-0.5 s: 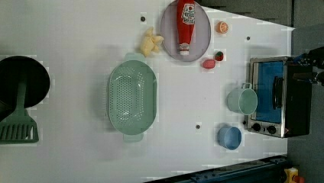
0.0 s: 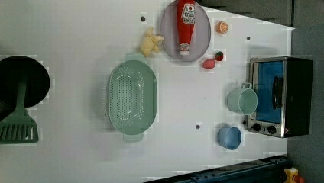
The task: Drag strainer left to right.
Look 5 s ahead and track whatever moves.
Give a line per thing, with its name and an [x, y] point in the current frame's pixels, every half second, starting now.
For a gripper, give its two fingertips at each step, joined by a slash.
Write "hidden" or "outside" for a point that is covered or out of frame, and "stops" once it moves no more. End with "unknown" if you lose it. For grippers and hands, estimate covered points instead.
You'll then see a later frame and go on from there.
green oval strainer: [132, 97] [132, 97] [132, 97] [132, 97] [132, 97] [139, 94] [151, 93] [176, 98] [196, 96] [212, 95] [219, 99]
black robot gripper: outside outside outside [128, 103]/[138, 130] [131, 95]/[136, 119] [144, 88]/[147, 111] [160, 84]/[161, 107] [181, 90]/[182, 111] [198, 88]/[199, 109] [213, 88]/[214, 108] [219, 90]/[220, 110]

